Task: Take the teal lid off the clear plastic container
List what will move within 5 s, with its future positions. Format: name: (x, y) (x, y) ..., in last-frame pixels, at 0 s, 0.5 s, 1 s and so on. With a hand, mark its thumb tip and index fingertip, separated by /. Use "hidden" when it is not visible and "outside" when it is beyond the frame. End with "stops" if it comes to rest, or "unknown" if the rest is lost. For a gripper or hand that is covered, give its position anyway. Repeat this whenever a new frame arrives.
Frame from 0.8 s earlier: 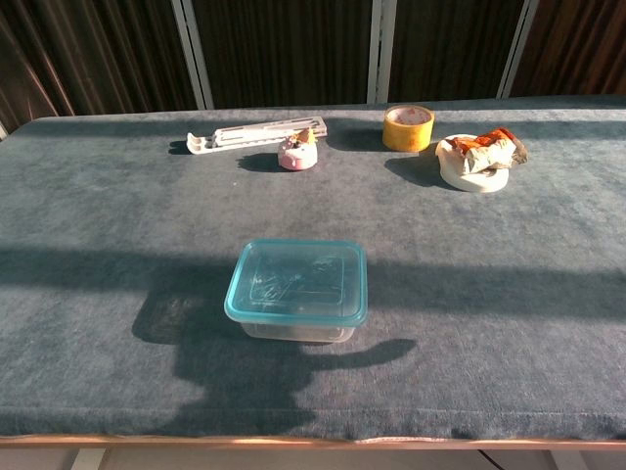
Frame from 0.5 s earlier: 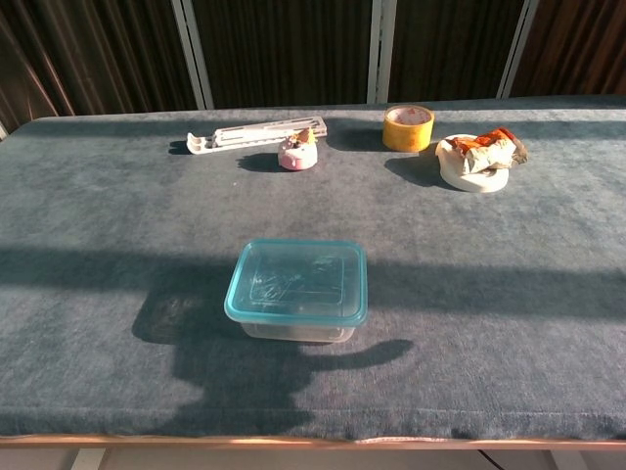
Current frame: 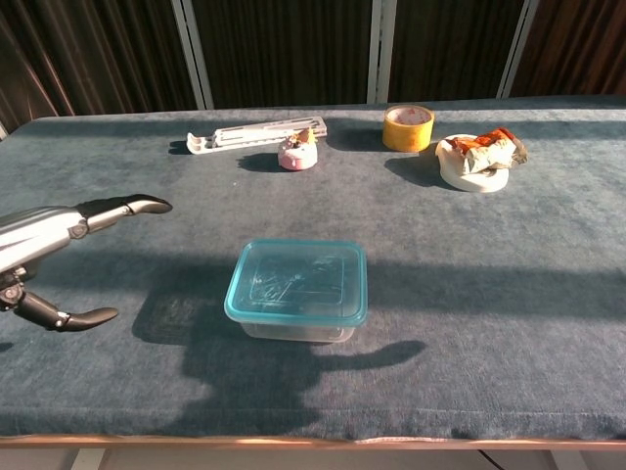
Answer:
teal plastic lid: (298, 281) (298, 281) (308, 277) (311, 276) (313, 278) (321, 282) (331, 286) stops
clear plastic container: (298, 293) (298, 293) (308, 289) (311, 288) (313, 289) (321, 294) (330, 298) stops
left robot hand: (118, 311)/(172, 207) (205, 330)/(257, 233) (254, 321)/(302, 230) (274, 324)/(318, 231) (286, 328)/(327, 231) (295, 334)/(335, 235) (304, 339)/(346, 239) stops
right robot hand: outside outside outside outside outside outside (486, 330)/(434, 262) (419, 335)/(387, 294) (405, 332)/(378, 298) (400, 328)/(376, 298) (397, 328)/(373, 299)

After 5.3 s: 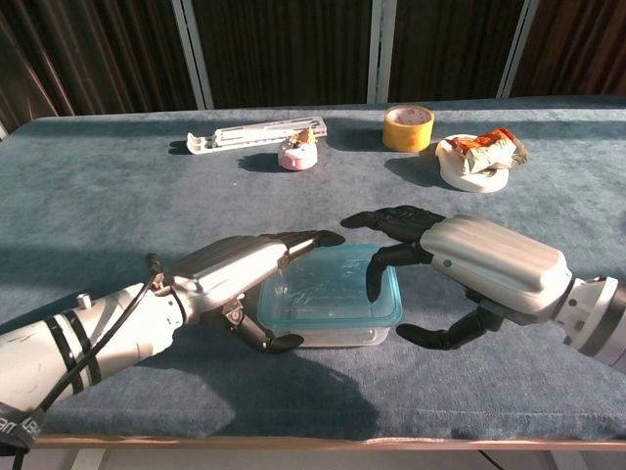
teal plastic lid: (330, 285) (330, 285) (329, 283) (327, 281) (327, 277) (340, 265) (378, 232) (438, 204) (489, 227) (482, 268) (482, 268)
left robot hand: (303, 339)/(344, 241) (305, 339)/(345, 241) (303, 339)/(344, 242) (303, 342)/(345, 244) (301, 347)/(345, 246) (301, 334)/(347, 233) (280, 295)/(325, 192) (211, 254)/(248, 148) (112, 243)/(140, 137) (0, 255)/(27, 138) outside
right robot hand: (396, 330)/(373, 301) (391, 329)/(368, 299) (385, 326)/(362, 294) (382, 313)/(359, 281) (378, 299)/(353, 265) (368, 285)/(376, 270) (367, 243)/(390, 235) (410, 208)/(426, 196) (467, 238)/(450, 202) (511, 309)/(442, 186) outside

